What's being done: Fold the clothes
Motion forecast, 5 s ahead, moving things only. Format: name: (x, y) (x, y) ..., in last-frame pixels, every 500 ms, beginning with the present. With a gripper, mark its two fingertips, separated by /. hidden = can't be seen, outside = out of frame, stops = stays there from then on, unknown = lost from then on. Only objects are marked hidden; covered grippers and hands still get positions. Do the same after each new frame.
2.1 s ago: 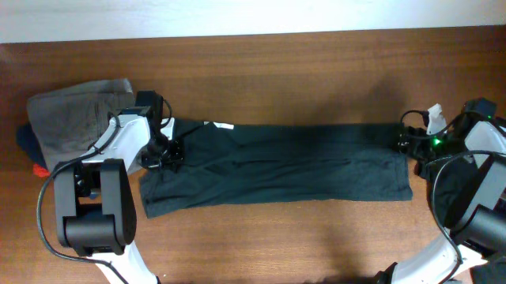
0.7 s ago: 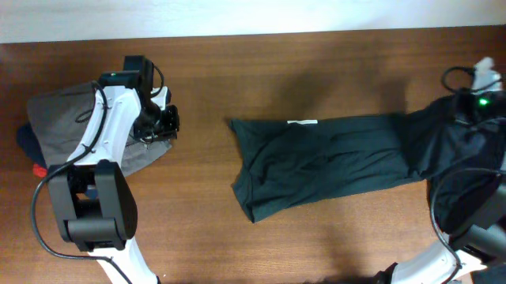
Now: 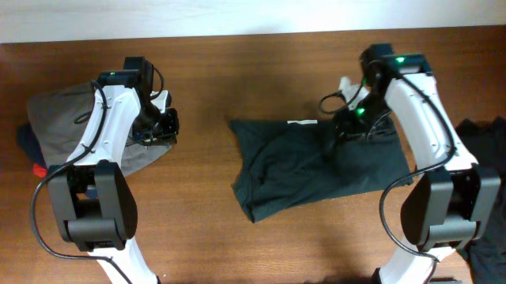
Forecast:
dark Nike T-shirt: (316, 164) (316, 164) (316, 164) (289, 159) (263, 154) (241, 150) (243, 148) (245, 147) (246, 146) stops
robot's left gripper: (168, 143)/(175, 141) (168, 143)/(177, 141) (221, 158)/(250, 154) (252, 166)/(273, 160) (238, 174)/(238, 174) (201, 112)/(202, 112) (261, 146)/(274, 151) (247, 115)/(267, 123) (154, 75)/(181, 74) stops
robot's right gripper: (336, 142)/(352, 140) (358, 136)/(378, 138) (377, 129)/(396, 134) (375, 127)/(394, 134) (375, 128)/(393, 134) (373, 126)/(391, 132) (373, 125)/(391, 132) (360, 125)/(377, 130) (263, 154)/(281, 149) (235, 160)/(258, 164) (255, 145)/(255, 145)

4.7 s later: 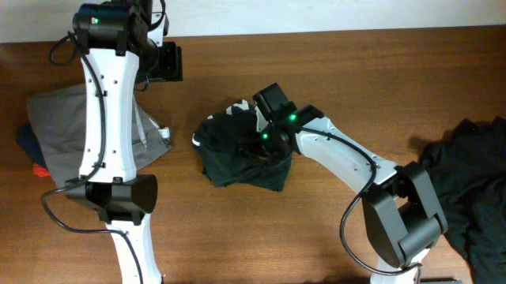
dark Nike T-shirt: (246, 146) (251, 145) (257, 144) (260, 144) (260, 144) (261, 143) (266, 141) (272, 139) (274, 138) stops
robot's right gripper: (235, 153)/(248, 156) (281, 125)/(281, 125) (299, 112)/(312, 116) (283, 136)/(286, 135) (331, 106)/(335, 107) (279, 132)/(295, 137) (289, 127)/(290, 127) (328, 101)/(333, 104) (302, 120)/(311, 121) (269, 150)/(280, 146) (287, 161)/(287, 161)

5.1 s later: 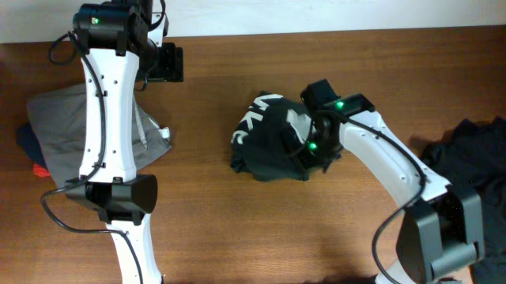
dark Nike T-shirt: (277, 137) (278, 145) (278, 145) (280, 145) (288, 146) (297, 146) (303, 148) stops
robot's left gripper: (148, 75)/(179, 74) (146, 75)/(180, 74) (146, 75)/(180, 73) (146, 75)/(181, 73) (146, 74)/(181, 73) (149, 75)/(183, 73) (209, 105)/(238, 108) (239, 161)/(264, 164) (250, 162)/(271, 164) (249, 160)/(273, 162) (272, 171)/(273, 172)
robot's right gripper: (298, 170)/(298, 170) (316, 180)/(324, 178) (286, 140)/(295, 141) (279, 136)/(279, 136) (310, 132)/(310, 132) (330, 139)/(334, 139) (333, 143)/(342, 145) (312, 170)/(325, 170) (317, 187)/(318, 187) (337, 180)/(337, 180) (337, 180)/(338, 180)

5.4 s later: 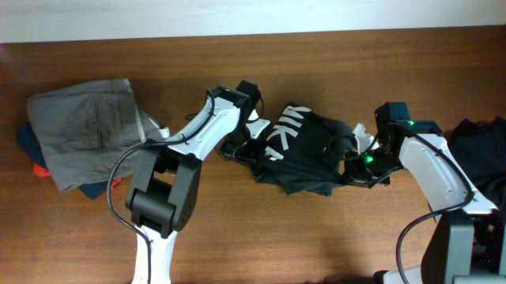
dark Nike T-shirt: (304, 150) (301, 154) (300, 156) (303, 155) (307, 155) (305, 158) (306, 159) (306, 159) (312, 164) (281, 158) (165, 113)
robot's left gripper: (253, 166)/(254, 166) (227, 163)/(247, 167) (255, 114)/(276, 119) (279, 158)/(294, 165) (274, 181)/(288, 187) (283, 146)/(301, 153) (272, 122)/(292, 128) (280, 130)/(304, 135) (298, 142)/(303, 143) (275, 135)/(277, 135) (158, 80)/(161, 80)
robot's right gripper: (343, 182)/(343, 182) (337, 179)/(352, 182) (333, 144)/(345, 149) (340, 132)/(340, 132) (355, 126)/(363, 132) (331, 124)/(334, 126) (338, 163)/(343, 165) (345, 166)/(349, 168) (346, 168)/(349, 169) (341, 164)/(342, 164) (348, 139)/(349, 140)

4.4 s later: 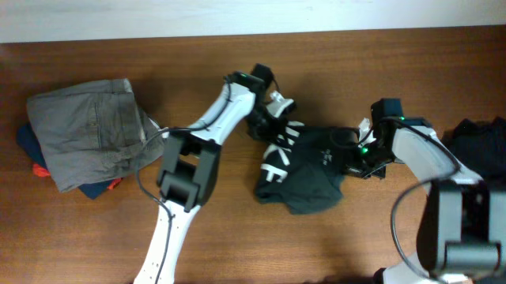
dark Nike T-shirt: (304, 166) (189, 122) (109, 119) (91, 127) stops
robot's left gripper: (287, 144)/(288, 145) (187, 78)/(190, 79) (62, 109)/(67, 108) (10, 139)/(37, 117) (64, 73)/(110, 84) (110, 115)/(163, 139) stops
robot's right gripper: (344, 172)/(345, 172) (348, 138)/(349, 138) (348, 140)/(349, 140) (349, 140)/(351, 141) (348, 104)/(354, 104) (348, 123)/(389, 105) (350, 120)/(392, 107) (377, 167)/(430, 156) (352, 198)/(393, 193) (348, 199)/(387, 193) (348, 199)/(387, 194)

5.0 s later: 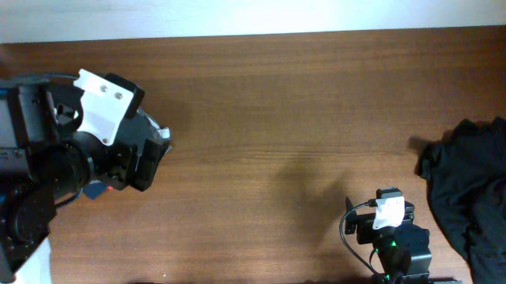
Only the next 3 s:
robot's left gripper: (111, 116)/(164, 139) (104, 76)/(163, 102) (145, 148)/(189, 167) (153, 175)/(194, 192) (156, 178)/(197, 195) stops

